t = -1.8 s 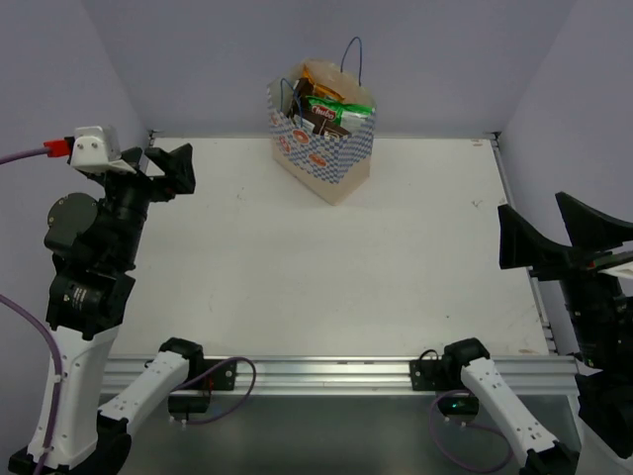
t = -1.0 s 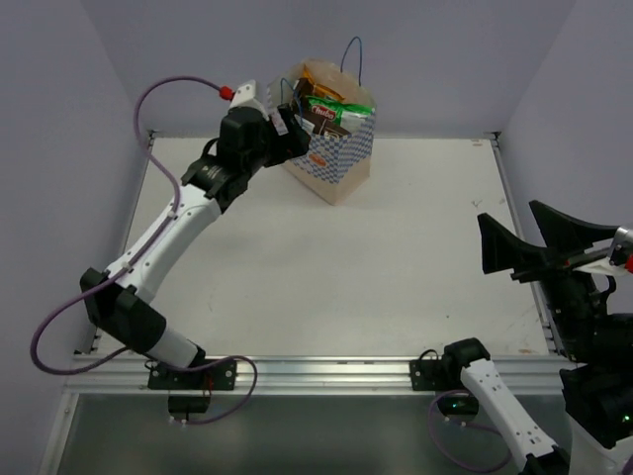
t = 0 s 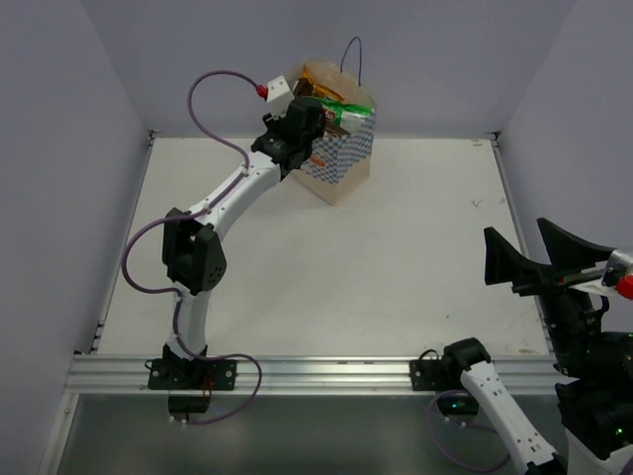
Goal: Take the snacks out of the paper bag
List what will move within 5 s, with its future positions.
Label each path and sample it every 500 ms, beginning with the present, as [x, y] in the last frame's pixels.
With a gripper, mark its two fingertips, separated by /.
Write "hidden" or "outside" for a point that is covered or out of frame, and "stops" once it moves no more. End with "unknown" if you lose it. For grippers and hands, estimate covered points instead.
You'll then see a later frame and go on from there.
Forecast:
blue checkered paper bag: [321, 131] [318, 132] [310, 173] [301, 213] [291, 225] [287, 229] stops
orange snack bag: [326, 109] [325, 110] [325, 151] [325, 192] [319, 204] [317, 210] [316, 213] stops
green and white chips bag: [337, 124] [334, 126] [321, 172] [309, 217] [301, 230] [298, 235] stops
brown Kettle sea salt chips bag: [308, 114] [306, 115] [299, 153] [291, 191] [279, 204] [275, 209] stops
brown Kettle chips bag with white label: [318, 133] [315, 134] [298, 179] [280, 223] [270, 235] [266, 240] stops
robot's left gripper: [287, 134]/[305, 124] [289, 128]/[289, 128] [272, 161]/[272, 161] [259, 207]/[259, 207] [247, 216]/[247, 216] [242, 224]/[242, 224] [239, 228]/[239, 228] [239, 223]/[239, 223] stops
robot's right gripper: [489, 223]/[539, 214] [488, 223]/[539, 213] [481, 207]/[531, 196] [411, 185]/[449, 166] [286, 196]/[323, 176] [268, 211]/[307, 198] [286, 201]/[323, 195] [296, 207]/[324, 203] [295, 204]/[324, 200] [301, 186]/[329, 185] [296, 198]/[322, 196]

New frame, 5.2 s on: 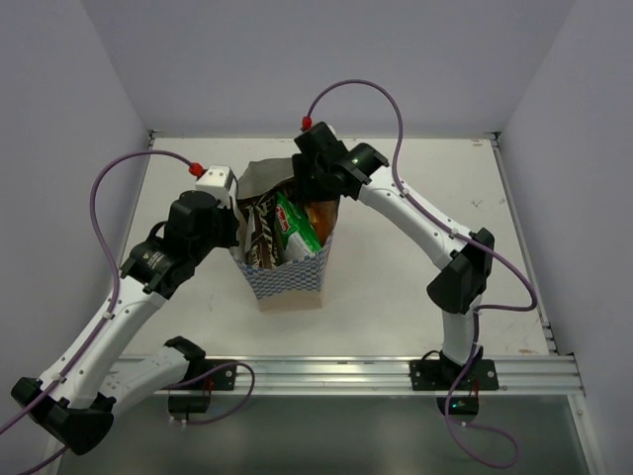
orange snack bag: [315, 215] [314, 214] [313, 193] [315, 158] [352, 119] [471, 130] [413, 165] [351, 161] [361, 168] stops
robot's left gripper: [236, 222]/[237, 222] [236, 222]/[237, 222] [237, 221]/[238, 222] [237, 221]/[239, 221] [218, 211]/[254, 215] [170, 163]/[216, 164] [160, 196]/[206, 190] [143, 205]/[189, 193] [152, 203]/[197, 194] [162, 200]/[207, 195] [157, 203]/[203, 201]
robot's right gripper: [299, 199]/[317, 197] [302, 197]/[303, 197] [302, 189]/[302, 189] [308, 131]/[308, 131] [339, 92]/[339, 92] [481, 103]/[481, 103] [419, 136]/[420, 136] [363, 134]/[365, 135] [379, 157]/[402, 171] [369, 117]/[411, 107] [264, 189]/[296, 160]

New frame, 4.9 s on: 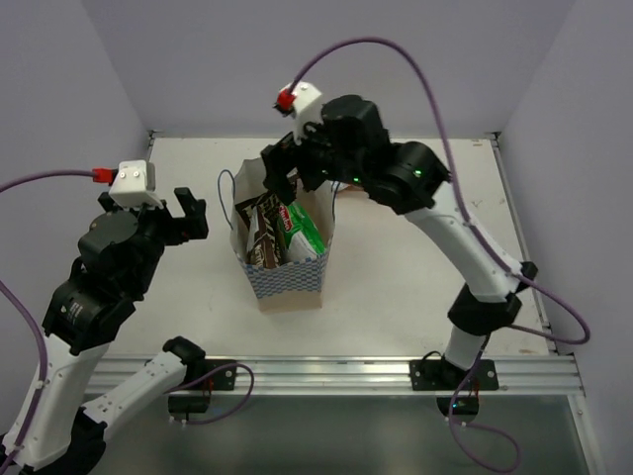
blue checkered paper bag: [284, 230] [284, 230] [280, 231] [269, 221] stops
green and white chips bag: [299, 236] [299, 236] [297, 236] [289, 213] [288, 180] [397, 119] [477, 143] [449, 182] [436, 186] [444, 194] hidden
brown Kettle sea salt chips bag: [271, 207] [271, 207] [266, 209] [250, 193] [249, 196] [263, 207] [270, 213] stops
brown Kettle chips bag with white label: [265, 241] [265, 241] [259, 243] [251, 230] [253, 230] [275, 229] [287, 229] stops
robot's left gripper: [157, 202]/[203, 200] [162, 206]/[207, 206] [162, 209]/[207, 209] [164, 210]/[209, 212] [176, 214]/[219, 216] [174, 212]/[218, 213] [176, 210]/[220, 211] [176, 212]/[220, 212] [176, 212]/[219, 212] [188, 206]/[230, 207] [181, 209]/[224, 209]
robot's right gripper: [267, 182]/[300, 153] [279, 239]/[308, 217] [294, 237]/[301, 232] [291, 212]/[292, 212] [298, 178]/[299, 177] [387, 109]/[389, 108] [487, 153]/[489, 153] [455, 176]/[455, 177] [451, 175]/[472, 199] [435, 134]/[474, 144] [294, 182]/[322, 143]

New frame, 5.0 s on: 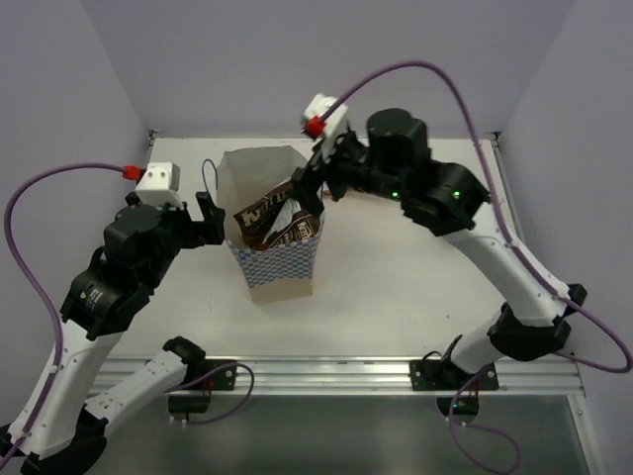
brown Kettle sea salt chips bag: [270, 213] [270, 213] [270, 213] [270, 213] [269, 211] [267, 191] [295, 143] [379, 125] [382, 196] [365, 231] [365, 234]
robot's left gripper: [180, 209]/[223, 210] [166, 225]/[210, 224] [165, 234]/[208, 231] [163, 235]/[206, 231] [163, 235]/[206, 231] [164, 234]/[208, 230] [166, 233]/[210, 230] [176, 223]/[218, 221] [188, 215]/[230, 215] stops
robot's right gripper: [286, 191]/[311, 151] [254, 232]/[260, 190] [242, 226]/[249, 187] [245, 224]/[251, 187] [250, 211]/[251, 208] [259, 172]/[259, 171] [297, 96]/[297, 96] [456, 68]/[457, 67] [402, 176]/[403, 176] [393, 220]/[393, 220] [388, 200]/[405, 206]

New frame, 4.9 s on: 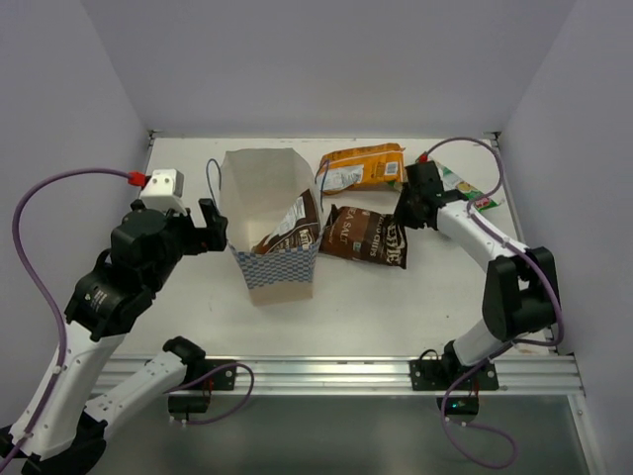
blue checkered paper bag: [273, 223] [273, 223] [273, 223] [271, 223] [276, 224] [281, 224] [281, 224] [279, 221] [284, 216] [289, 216] [290, 220]
robot's left gripper: [183, 218]/[225, 219] [190, 217]/[232, 218] [207, 221]/[244, 217] [225, 232]/[233, 231] [226, 213]/[228, 213] [227, 199]/[229, 200] [227, 209]/[248, 211] [239, 213]/[239, 213] [241, 191]/[242, 191] stops
robot's right gripper: [393, 220]/[399, 222] [378, 164]/[412, 167] [307, 152]/[344, 130] [259, 187]/[294, 169] [264, 211]/[299, 199] [284, 221]/[319, 212] [287, 215]/[323, 207] [288, 208]/[324, 201] [294, 207]/[330, 201] [297, 208]/[332, 201] [311, 208]/[346, 202]

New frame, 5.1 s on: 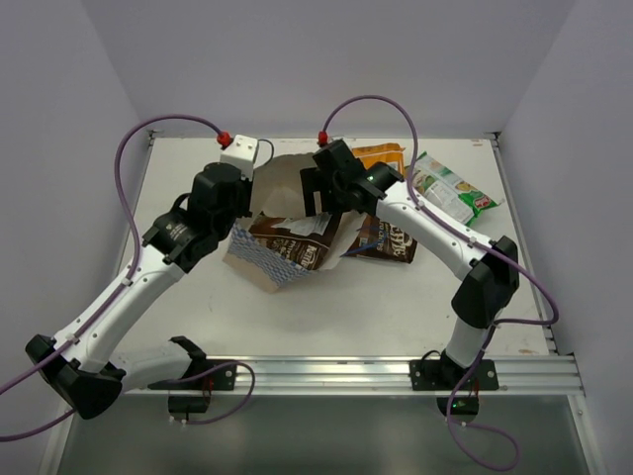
blue checkered paper bag: [290, 222] [288, 223] [287, 225] [289, 222] [281, 220] [261, 215] [221, 187] [205, 180] stops
brown Kettle chips bag with white label: [294, 238] [285, 241] [277, 242] [307, 209] [303, 189] [381, 184] [370, 240] [311, 278] [326, 294] stops
robot's left gripper: [242, 187]/[242, 187] [242, 187]/[242, 187] [240, 188]/[241, 188] [240, 196]/[240, 196] [238, 208]/[238, 208] [207, 205]/[207, 205] [168, 178]/[169, 177] [144, 172]/[183, 160] [129, 196]/[172, 183] [133, 196]/[176, 184] [129, 202]/[173, 189]
robot's right gripper: [311, 209]/[346, 204] [305, 227]/[330, 224] [306, 219]/[306, 219] [297, 175]/[298, 175] [306, 141]/[306, 141] [421, 126]/[422, 126] [379, 196]/[379, 196] [308, 262]/[308, 261] [357, 290]/[358, 290] [359, 291]/[372, 291] [396, 203]/[437, 198]

